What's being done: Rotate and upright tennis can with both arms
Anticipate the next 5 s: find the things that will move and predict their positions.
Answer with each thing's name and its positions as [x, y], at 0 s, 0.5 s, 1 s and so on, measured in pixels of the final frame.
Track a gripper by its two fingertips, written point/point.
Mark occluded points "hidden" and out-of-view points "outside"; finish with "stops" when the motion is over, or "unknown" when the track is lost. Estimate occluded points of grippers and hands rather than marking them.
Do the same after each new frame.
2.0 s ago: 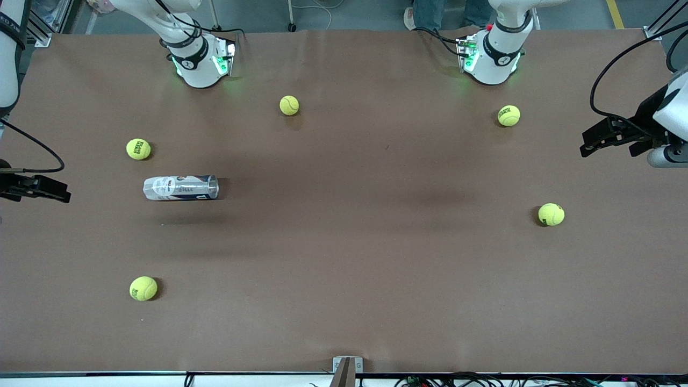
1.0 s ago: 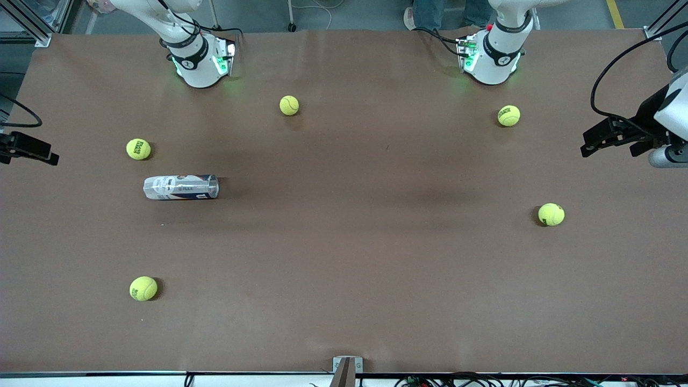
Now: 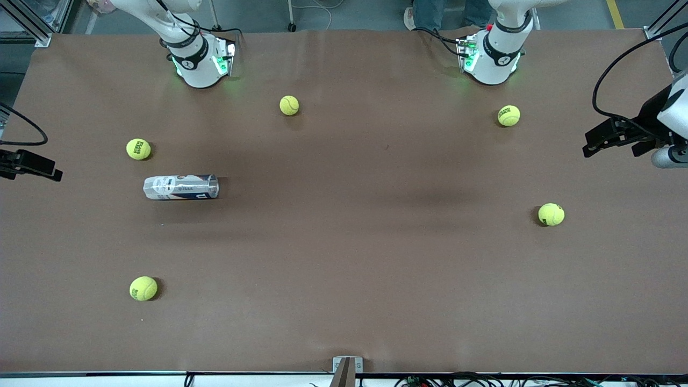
clear tennis ball can: [181, 188] [181, 188] [181, 188] [181, 188] [181, 188] [181, 188] [181, 188] [181, 188] [181, 188] [220, 185] [268, 181]
robot's left gripper: [587, 153]/[632, 152] [589, 154]/[634, 152] [589, 154]/[634, 152] [590, 154]/[635, 152] [590, 154]/[635, 152] [597, 154]/[643, 151] stops
robot's right gripper: [17, 175]/[59, 177] [29, 163]/[55, 188] [85, 160]/[91, 196] [125, 167]/[125, 200] [153, 171]/[151, 200] [163, 171]/[160, 199] [172, 174]/[168, 201] [177, 174]/[174, 200] [180, 175]/[177, 199] [191, 175]/[190, 194] [247, 172]/[246, 192]

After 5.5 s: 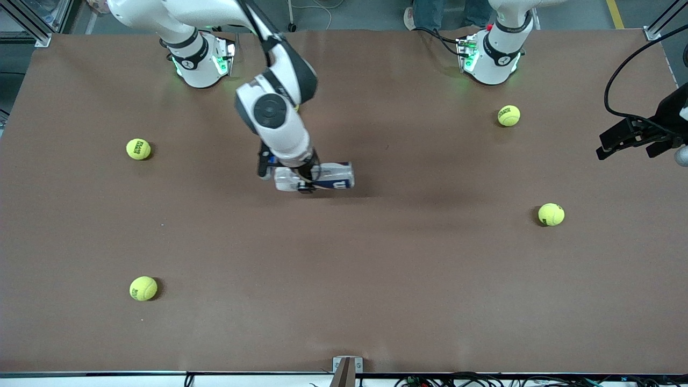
clear tennis ball can: [314, 177] [358, 189] [371, 193] [380, 191] [383, 193] [383, 194] [383, 195] [382, 195] [383, 200] [394, 205] [405, 193]
robot's left gripper: [601, 156]/[647, 153] [596, 155]/[642, 153] [562, 160]/[603, 161] [496, 177]/[524, 178] [458, 192]/[476, 187] [429, 195]/[439, 192] [410, 197]/[418, 194] [403, 197]/[408, 195] [404, 203]/[405, 203] [412, 209]/[412, 209] [415, 197]/[417, 197]
robot's right gripper: [313, 169]/[312, 189] [354, 182]/[355, 200] [367, 187]/[369, 204] [376, 184]/[380, 202] [376, 183]/[381, 206] [380, 178]/[385, 202] [365, 179]/[376, 204] [297, 202]/[319, 226] [199, 225]/[231, 240] [101, 223]/[138, 227] [50, 214]/[90, 214]

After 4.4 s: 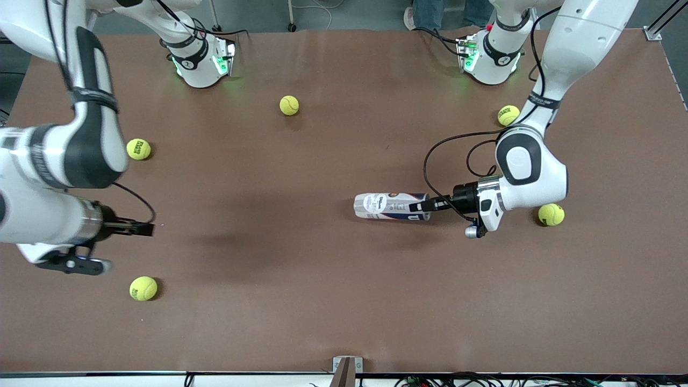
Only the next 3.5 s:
clear tennis ball can: [392, 206] [404, 194] [383, 182] [366, 171] [363, 168] [367, 170] stops
robot's left gripper: [410, 209]/[411, 209] [417, 199]/[418, 198] [382, 181]/[383, 180] [353, 169]/[355, 168] [349, 167]/[351, 166] [343, 169]/[354, 166] [342, 164]/[370, 156] [427, 182]/[467, 169]
robot's right gripper: [113, 225]/[150, 230] [53, 215]/[94, 214] [35, 215]/[78, 214] [29, 192]/[73, 191] [19, 162]/[64, 160] [15, 139]/[60, 136] [17, 128]/[62, 125] [22, 125]/[67, 122]

